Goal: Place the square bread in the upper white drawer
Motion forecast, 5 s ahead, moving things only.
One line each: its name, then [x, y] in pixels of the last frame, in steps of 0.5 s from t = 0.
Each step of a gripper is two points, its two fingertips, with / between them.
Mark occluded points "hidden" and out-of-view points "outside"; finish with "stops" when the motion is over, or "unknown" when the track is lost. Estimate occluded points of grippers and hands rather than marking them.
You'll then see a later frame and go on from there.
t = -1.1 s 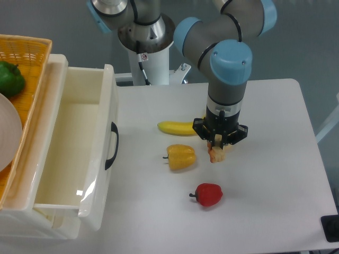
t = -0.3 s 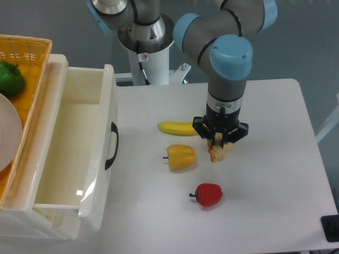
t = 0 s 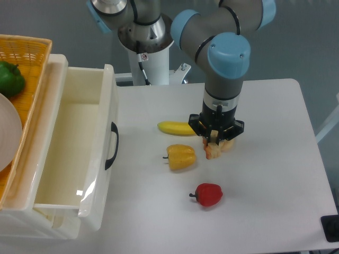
square bread: [212, 146] [207, 145] [200, 136] [167, 119] [133, 103] [108, 96] [98, 102] [92, 116] [76, 126] [61, 136] [60, 135]
gripper: [221, 145]/[210, 143] [215, 143]/[205, 142] [208, 135]/[198, 134] [175, 115]/[164, 115] [141, 101]/[129, 100] [115, 95]/[102, 93] [106, 98]/[92, 95] [105, 103]/[88, 99] [100, 104]/[83, 100] [102, 105]/[85, 101] [147, 106]/[110, 101]

